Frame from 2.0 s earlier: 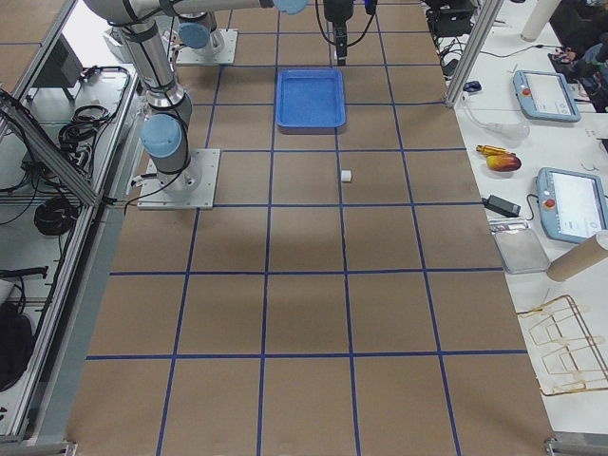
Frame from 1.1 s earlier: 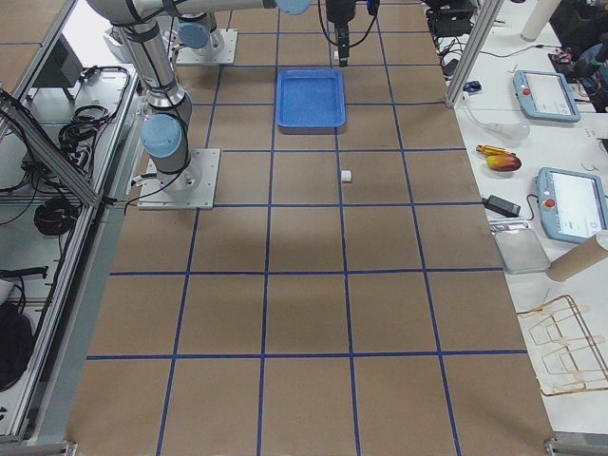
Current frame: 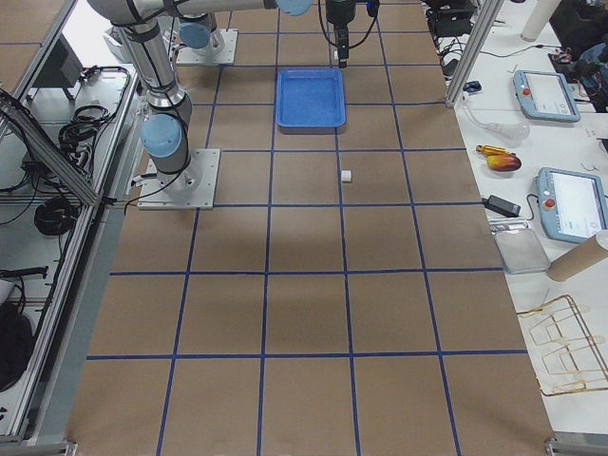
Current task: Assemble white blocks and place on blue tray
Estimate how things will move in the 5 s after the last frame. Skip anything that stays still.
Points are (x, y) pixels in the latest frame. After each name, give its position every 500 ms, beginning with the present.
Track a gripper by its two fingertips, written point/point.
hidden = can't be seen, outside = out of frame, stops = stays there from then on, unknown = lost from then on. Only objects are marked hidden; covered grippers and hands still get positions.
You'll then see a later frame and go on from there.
white block: (338, 55) (338, 55) (338, 55) hidden hidden hidden (338, 55) (336, 57) (329, 63) (323, 76) (318, 91)
right gripper: (342, 51)/(343, 67) (340, 52)/(343, 68) (336, 54)/(344, 70) (331, 66)/(352, 82) (328, 95)/(356, 107) (326, 132)/(357, 139) (328, 150)/(359, 152) (331, 165)/(361, 165) (333, 173)/(360, 173) (337, 176)/(356, 176) (341, 176)/(351, 176)
left gripper: outside outside outside outside outside (340, 48)/(340, 57) (338, 52)/(339, 59) (337, 54)/(337, 60) (329, 60)/(329, 65) (323, 73)/(323, 79) (318, 88)/(318, 94)

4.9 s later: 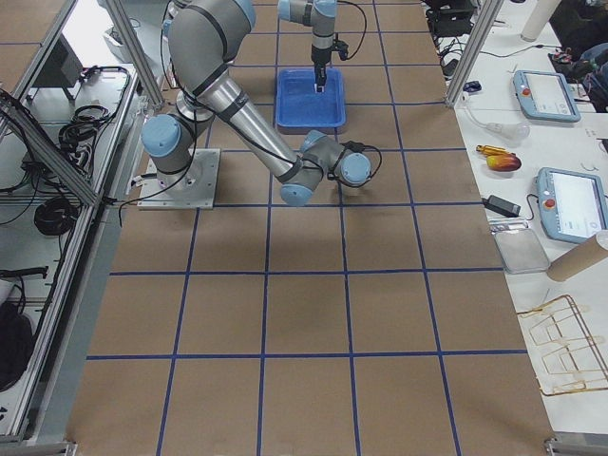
right gripper: (341, 177)/(351, 177) (341, 175)/(351, 175) (341, 161)/(351, 161) (340, 138)/(351, 138) (332, 122)/(342, 122) (322, 110)/(332, 111) (310, 108)/(321, 109) (308, 107)/(318, 107) stops

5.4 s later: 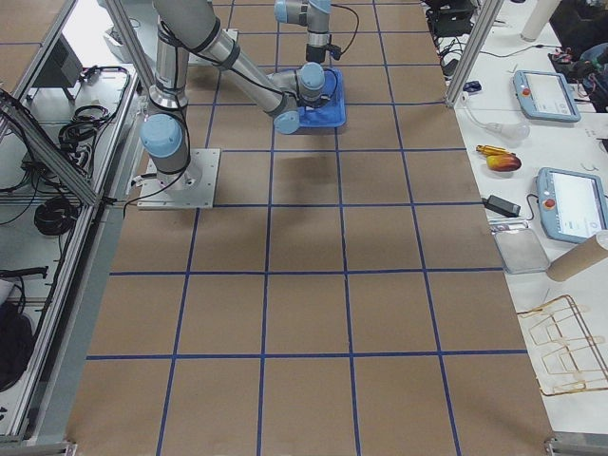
right gripper: (304, 107)/(314, 107) (306, 100)/(322, 101) (308, 92)/(329, 94) (310, 85)/(336, 88) (311, 75)/(339, 80) (313, 65)/(342, 73) (315, 55)/(345, 66) (307, 53)/(334, 69) (315, 56)/(333, 73) (328, 61)/(335, 78) (337, 64)/(337, 81)

